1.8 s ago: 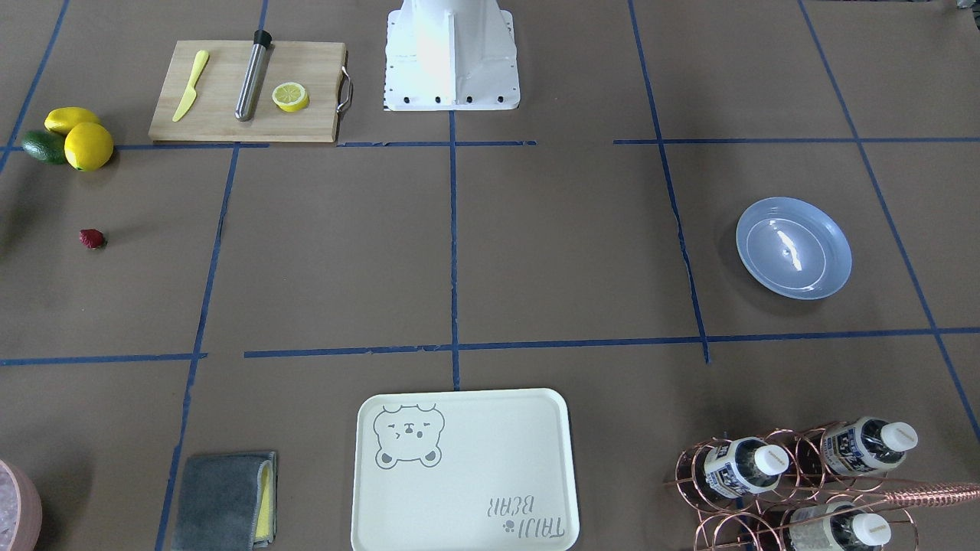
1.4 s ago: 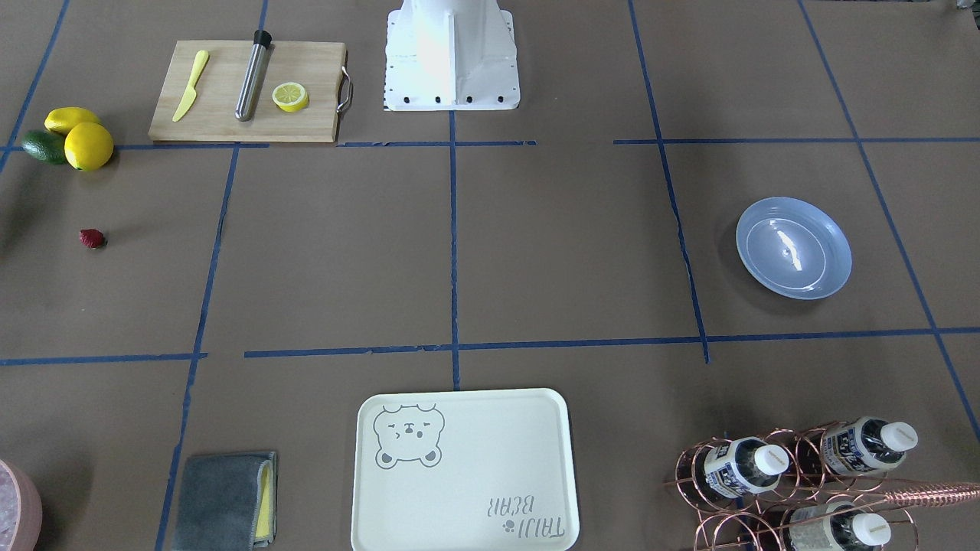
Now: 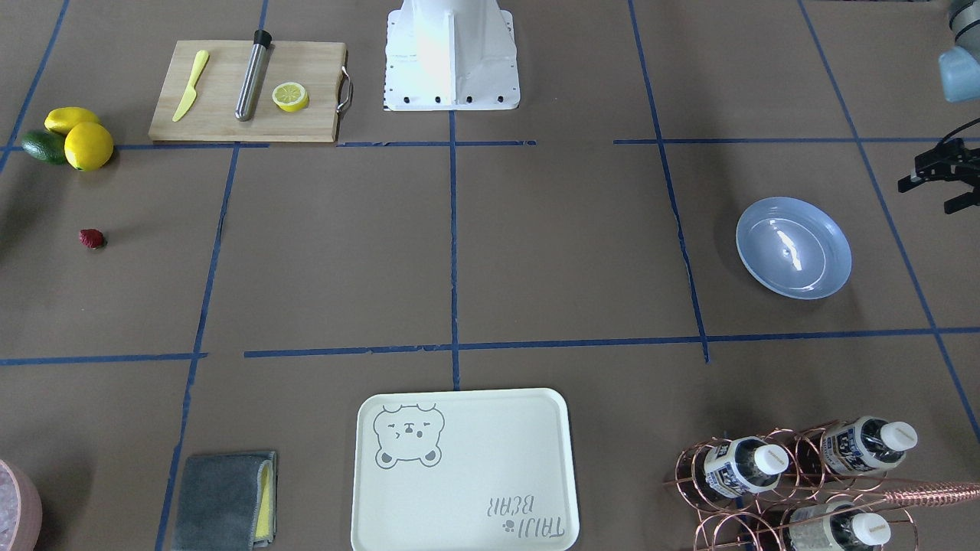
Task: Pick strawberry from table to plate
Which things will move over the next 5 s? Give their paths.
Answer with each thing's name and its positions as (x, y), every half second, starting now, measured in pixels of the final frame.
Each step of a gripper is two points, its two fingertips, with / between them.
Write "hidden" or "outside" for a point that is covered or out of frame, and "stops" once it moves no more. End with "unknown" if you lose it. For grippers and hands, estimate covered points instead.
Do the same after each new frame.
blue plate: (793, 248) (793, 248) (793, 248) (793, 248) (776, 243) (749, 236) (625, 224) (519, 222) (455, 230) stops
robot's left gripper: (947, 208)/(904, 188) (906, 244)/(860, 229) (884, 262)/(841, 247) (862, 263)/(825, 250) (842, 259)/(834, 256) (810, 246)/(807, 245) (681, 223)/(679, 222) (523, 225)/(521, 224) (506, 231)/(504, 231) (504, 233)/(501, 232) (519, 232)/(488, 225)

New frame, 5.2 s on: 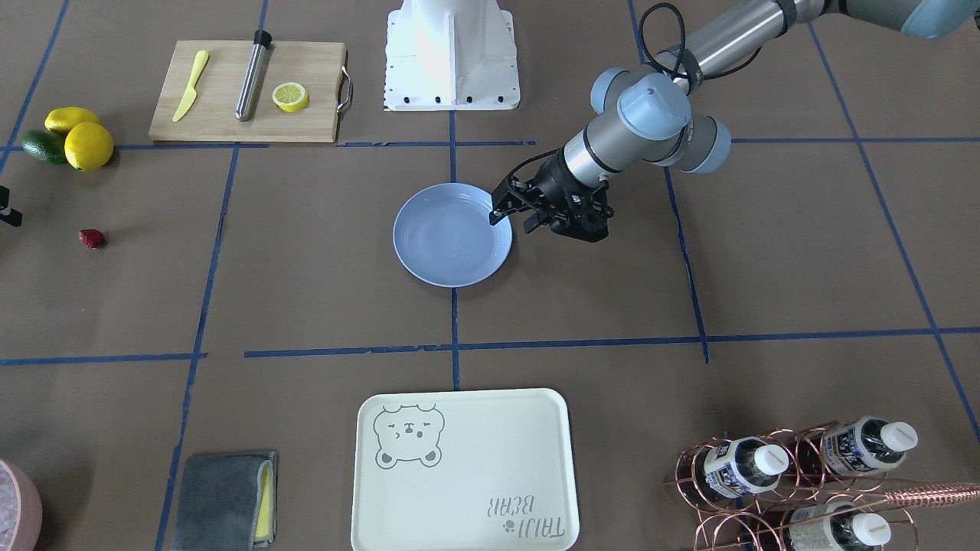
red strawberry: (92, 239) (92, 239) (92, 239) (92, 239) (92, 239) (92, 239) (92, 239) (92, 239) (156, 231) (260, 219) (353, 209)
robot's left gripper: (521, 230)/(489, 222) (525, 229)/(493, 220) (529, 230)/(497, 221) (532, 231)/(500, 222) (532, 231)/(500, 222) (532, 231)/(500, 222) (532, 231)/(500, 222) (533, 232)/(501, 223) (533, 232)/(501, 223) (541, 226)/(509, 216) (575, 223)/(543, 213)
robot's right gripper: (25, 223)/outside (96, 232)/(40, 238) (103, 237)/(51, 240) (117, 237)/(71, 239) (117, 246)/(80, 248) (114, 245)/(77, 246) (110, 243)/(77, 244) (104, 244)/(86, 244) (119, 241)/(101, 242) (231, 236)/(214, 235) (378, 212)/(362, 211)

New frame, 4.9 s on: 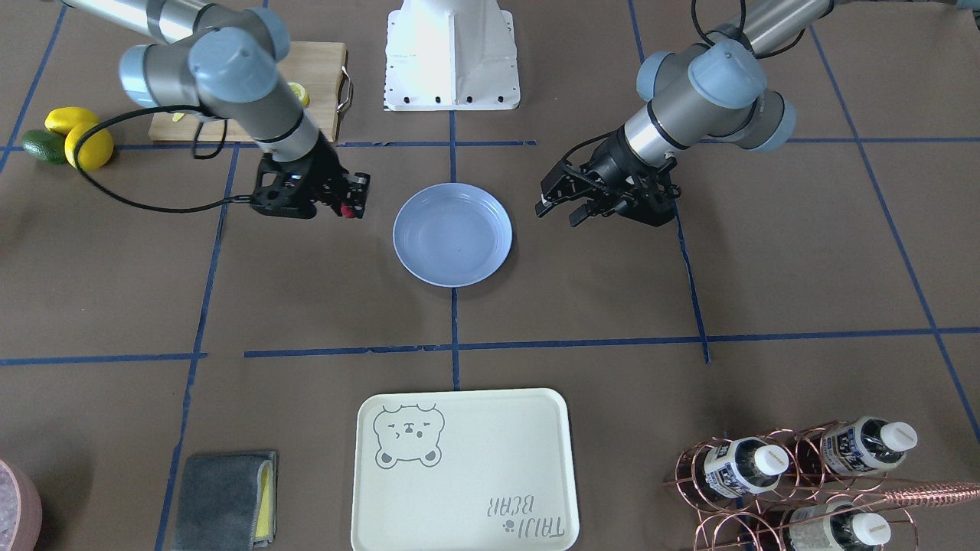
red strawberry: (348, 208) (382, 215) (416, 222) (451, 229) (455, 232) (457, 234) (456, 236) stops
robot's left gripper: (568, 224)/(536, 214) (604, 220)/(574, 212) (621, 217)/(591, 209) (622, 216)/(592, 208) (622, 216)/(591, 208) (622, 218)/(592, 210) (622, 218)/(592, 210) (623, 217)/(592, 210) (624, 218)/(593, 210) (628, 218)/(597, 209) (693, 229)/(660, 216)
robot's right gripper: (360, 216)/(344, 214) (442, 214)/(425, 212) (464, 228)/(447, 225) (462, 236)/(445, 233) (464, 242)/(447, 239) (465, 244)/(448, 241) (463, 242)/(446, 239) (458, 243)/(441, 239) (467, 245)/(434, 237) (460, 233)/(411, 224) (351, 213)/(298, 211)

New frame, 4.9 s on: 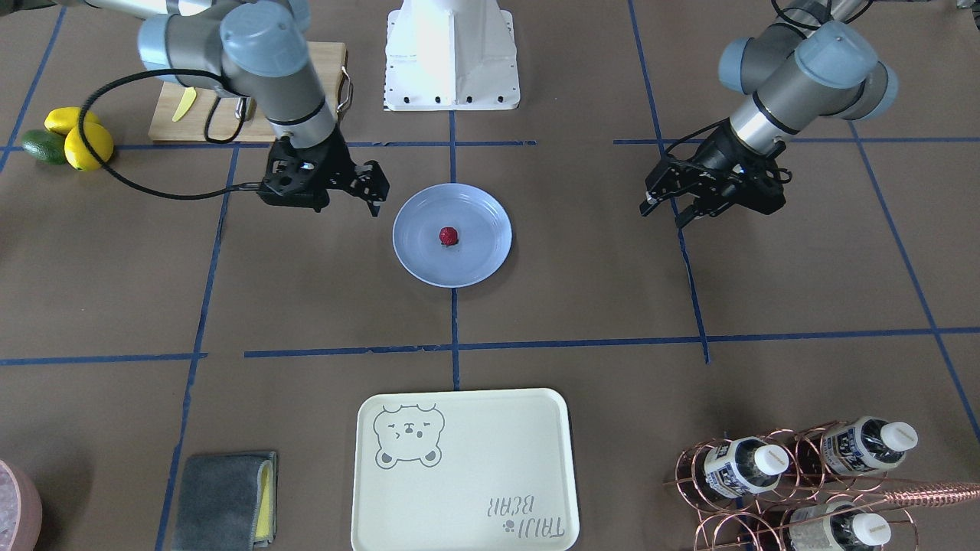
robot's left gripper: (675, 226)/(642, 214) (822, 239)/(783, 223) outside/(969, 227) outside outside outside outside outside outside outside outside
robot's right gripper: (375, 214)/(323, 211) (200, 214)/(139, 218) (15, 215)/outside outside outside outside outside stops

